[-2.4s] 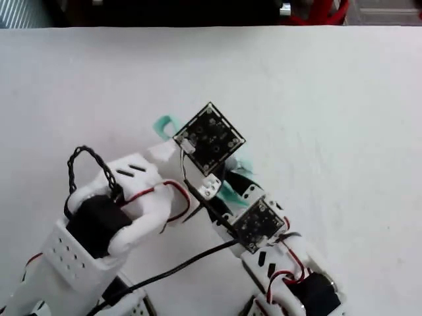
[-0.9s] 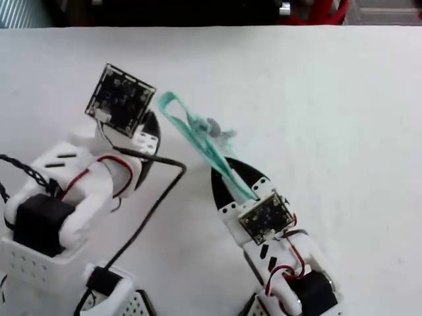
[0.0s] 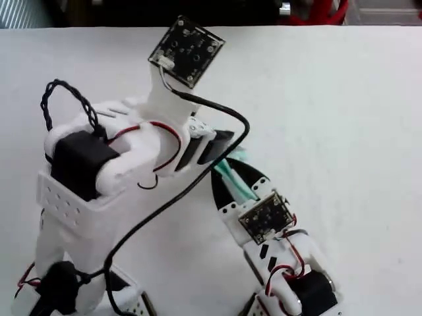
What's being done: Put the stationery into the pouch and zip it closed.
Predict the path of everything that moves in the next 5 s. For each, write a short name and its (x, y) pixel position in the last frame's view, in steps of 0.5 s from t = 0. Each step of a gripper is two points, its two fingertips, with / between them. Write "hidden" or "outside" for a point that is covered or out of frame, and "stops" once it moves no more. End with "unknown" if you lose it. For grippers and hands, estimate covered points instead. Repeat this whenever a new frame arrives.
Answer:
clear zip pouch with teal trim: (212, 153) (212, 153) (212, 153) (213, 148) (215, 141) (216, 135) (216, 135) (216, 135) (214, 136) stops
left gripper: (202, 129)/(233, 134) (213, 129)/(237, 138) (217, 132)/(227, 139) (202, 120)/(208, 124) (177, 98)/(183, 100) (160, 93)/(175, 95) (171, 113)/(204, 110) (180, 105)/(209, 92) (185, 102)/(204, 92) (188, 100)/(197, 96) (184, 96)/(191, 93)
right gripper: (214, 160)/(220, 157) (214, 160)/(220, 157) (214, 160)/(220, 157) (217, 158)/(223, 155) (222, 154)/(229, 151) (226, 151)/(233, 148) (226, 151)/(233, 148) (226, 151)/(233, 148) (224, 151)/(231, 148) stops

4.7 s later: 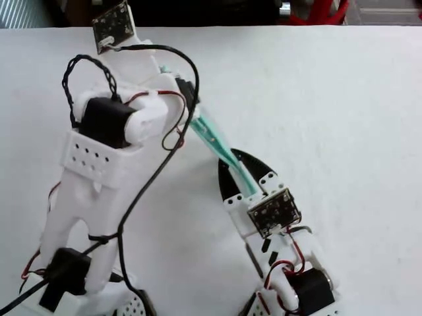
clear zip pouch with teal trim: (212, 137) (210, 134) (206, 133) (203, 132) (183, 118) (144, 148) (144, 148) (144, 148) (145, 148) (175, 155) (173, 155)
left gripper: (189, 99)/(196, 96) (181, 94)/(187, 90) (157, 72)/(163, 68) (138, 52)/(144, 48) (113, 41)/(119, 38) (113, 51)/(141, 30) (74, 88)/(82, 84) (80, 103)/(87, 101) (86, 118)/(92, 119) (125, 128)/(131, 131) (106, 118)/(111, 119)
right gripper: (222, 151)/(229, 148) (220, 151)/(228, 148) (220, 151)/(228, 147) (219, 151)/(228, 147) (226, 153)/(233, 150) (224, 155)/(229, 152) (222, 157)/(228, 154) (222, 157)/(227, 155) (222, 157)/(227, 155) (222, 157)/(227, 155) (238, 147)/(243, 146)

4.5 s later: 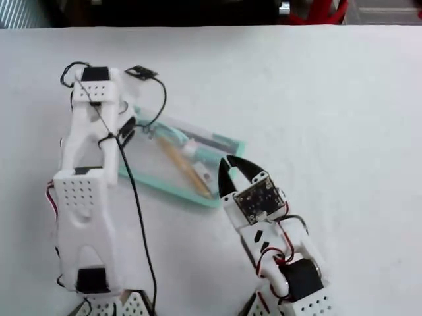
clear zip pouch with teal trim: (175, 155) (173, 155) (173, 156) (176, 157) (178, 159) (180, 161) (185, 162) (190, 162) (194, 163) (197, 163) (199, 163)
left gripper: (125, 128)/(131, 131) (106, 118)/(111, 119) (107, 118)/(113, 119) (127, 125)/(133, 127) (128, 120)/(134, 122) (128, 114)/(135, 116) (129, 118)/(136, 121) (130, 129)/(136, 132) (104, 135)/(109, 137) (39, 134)/(41, 135) (7, 135)/(7, 135)
right gripper: (222, 157)/(227, 155) (238, 147)/(243, 146) (246, 143)/(250, 142) (242, 143)/(247, 142) (243, 139)/(248, 138) (244, 135)/(249, 134) (258, 130)/(263, 130) (281, 125)/(286, 125) (294, 117)/(299, 117) (293, 106)/(299, 106) (297, 112)/(304, 111)

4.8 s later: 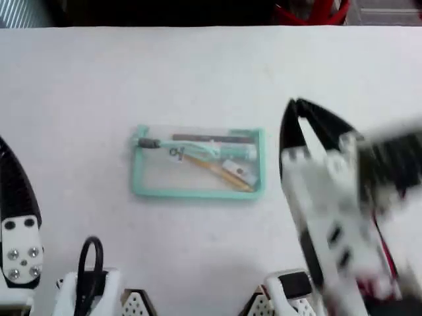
left gripper: (0, 134)/(0, 134) (16, 137)/(18, 137) (33, 140)/(36, 140) (59, 139)/(68, 139) (99, 133)/(120, 134) (100, 163)/(127, 162) (111, 194)/(133, 199) (115, 205)/(134, 211) stops
right gripper: (292, 99)/(299, 99) (303, 132)/(311, 130) (314, 164)/(322, 162) (309, 171)/(322, 169) (278, 142)/(306, 139) (264, 179)/(295, 176) (263, 216)/(291, 212) (269, 218)/(295, 215) (276, 217)/(300, 217) stops

